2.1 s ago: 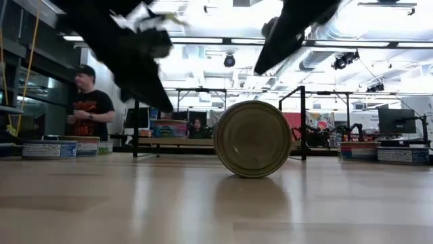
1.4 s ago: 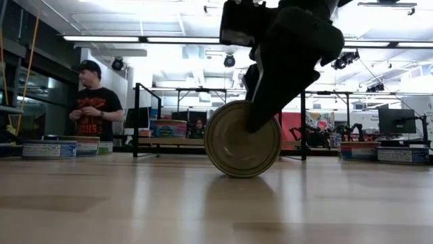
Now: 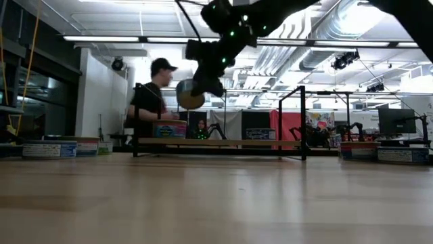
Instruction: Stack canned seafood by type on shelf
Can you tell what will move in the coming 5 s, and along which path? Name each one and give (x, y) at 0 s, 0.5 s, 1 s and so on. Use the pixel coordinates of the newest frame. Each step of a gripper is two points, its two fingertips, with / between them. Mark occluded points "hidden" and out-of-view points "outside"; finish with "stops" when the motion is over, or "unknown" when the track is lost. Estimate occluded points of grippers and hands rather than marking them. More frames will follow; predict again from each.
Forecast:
blue and pink seafood can: (190, 94) (177, 106) (173, 108) (170, 110) stops
robot's left gripper: outside outside outside outside outside outside (163, 46)/(163, 46) (171, 69)/(171, 69) (173, 72)/(173, 72) (169, 78)/(169, 78) (168, 80)/(168, 80)
robot's right gripper: (191, 93)/(191, 85) (179, 105)/(178, 96) (175, 107)/(176, 95) (174, 109)/(175, 98) (172, 93)/(176, 89) (184, 68)/(190, 76) (188, 76)/(194, 82) (187, 99)/(187, 99) (185, 99)/(185, 99) stops

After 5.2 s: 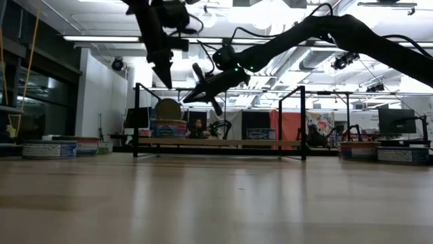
robot's left gripper: (169, 84)/(169, 84) (169, 94)/(169, 94) (167, 95)/(167, 95) (167, 101)/(167, 101) (166, 102)/(166, 102) (170, 101)/(170, 101) (169, 102)/(169, 102) (160, 100)/(160, 100) (161, 103)/(161, 103) stops
robot's right gripper: (183, 102)/(183, 102) (180, 113)/(180, 113) (178, 112)/(178, 112) (177, 109)/(177, 109) (174, 102)/(174, 102) (172, 92)/(172, 92) (170, 93)/(170, 93) (178, 94)/(178, 94) (182, 107)/(182, 107) (177, 104)/(177, 104) (173, 100)/(173, 100)

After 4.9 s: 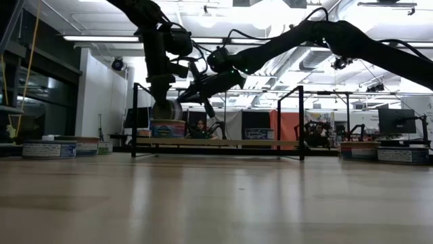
blue and pink seafood can: (167, 111) (178, 110) (196, 128) (210, 132) (210, 132) (211, 133) (211, 135) (212, 137) (221, 139) (229, 140) (228, 140)
robot's left gripper: (161, 104)/(161, 104) (167, 103)/(167, 103) (167, 103)/(167, 103) (166, 103)/(166, 103) (167, 97)/(167, 97) (199, 31)/(199, 31) outside outside outside outside outside
robot's right gripper: (174, 101)/(174, 101) (174, 95)/(174, 95) (172, 94)/(172, 94) (173, 95)/(173, 95) (193, 106)/(193, 106) (207, 124)/(207, 124) (212, 129)/(212, 129) (214, 133)/(214, 133) (220, 125)/(220, 125) (255, 91)/(255, 91) (238, 118)/(238, 118)

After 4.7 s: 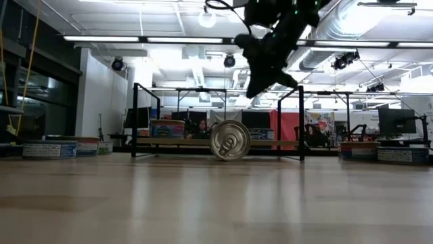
blue and pink seafood can: (230, 140) (227, 140) (222, 140) (209, 140) (206, 140) (206, 140) (211, 141) (233, 141) (248, 142) (245, 142) (238, 139)
robot's left gripper: outside (177, 4)/(177, 4) (175, 102)/(175, 102) (182, 126)/(182, 126) (197, 108)/(197, 108) (198, 109)/(198, 109) (198, 108)/(198, 108) (219, 115)/(219, 115) (219, 84)/(219, 84) (243, 99)/(243, 99) (244, 134)/(244, 134)
robot's right gripper: (247, 100)/(247, 100) (234, 124)/(234, 124) (230, 128)/(230, 128) (222, 119)/(222, 119) (237, 134)/(237, 134) (226, 135)/(226, 135) (217, 145)/(217, 145) (217, 146)/(217, 146) (236, 106)/(236, 106) (249, 127)/(249, 127) (243, 124)/(243, 124)

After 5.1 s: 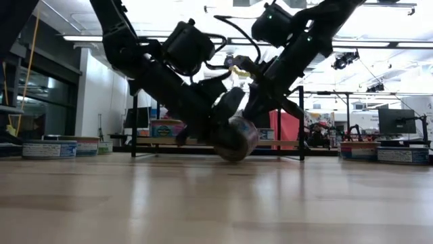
blue and pink seafood can: (236, 139) (247, 146) (256, 152) (253, 152) (248, 153) (228, 153) (218, 153) stops
robot's left gripper: (240, 138)/(240, 138) (206, 158)/(206, 158) (172, 117)/(172, 117) (253, 109)/(253, 109) (240, 142)/(240, 142) (231, 127)/(231, 127) (183, 107)/(183, 107) (164, 143)/(164, 143) (186, 149)/(186, 149) (184, 96)/(184, 96) (197, 116)/(197, 116)
robot's right gripper: (242, 123)/(242, 123) (236, 116)/(236, 116) (291, 105)/(291, 105) (298, 161)/(298, 161) (276, 149)/(276, 149) (272, 136)/(272, 136) (262, 91)/(262, 91) (233, 117)/(233, 117) (240, 133)/(240, 133) (280, 140)/(280, 140) (259, 139)/(259, 139)

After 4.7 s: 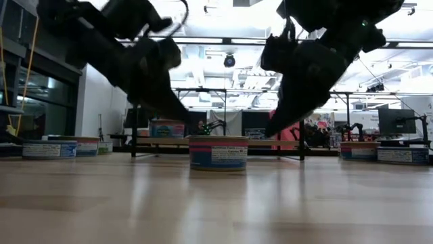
blue and pink seafood can: (218, 153) (216, 152) (213, 151) (210, 146) (205, 139) (204, 139) (204, 140) (227, 138) (240, 138) (252, 138) (259, 139)
robot's left gripper: (192, 109)/(192, 109) (196, 116)/(196, 116) (189, 134)/(189, 134) (183, 140)/(183, 140) (173, 147)/(173, 147) (182, 135)/(182, 135) (207, 107)/(207, 107) (193, 98)/(193, 98) (140, 83)/(140, 83) (147, 80)/(147, 80) outside
robot's right gripper: (265, 137)/(265, 137) (255, 143)/(255, 143) (244, 142)/(244, 142) (228, 124)/(228, 124) (214, 102)/(214, 102) (209, 56)/(209, 56) (240, 58)/(240, 58) (253, 51)/(253, 51) (236, 51)/(241, 69) (240, 118)/(247, 126) (249, 130)/(252, 133)

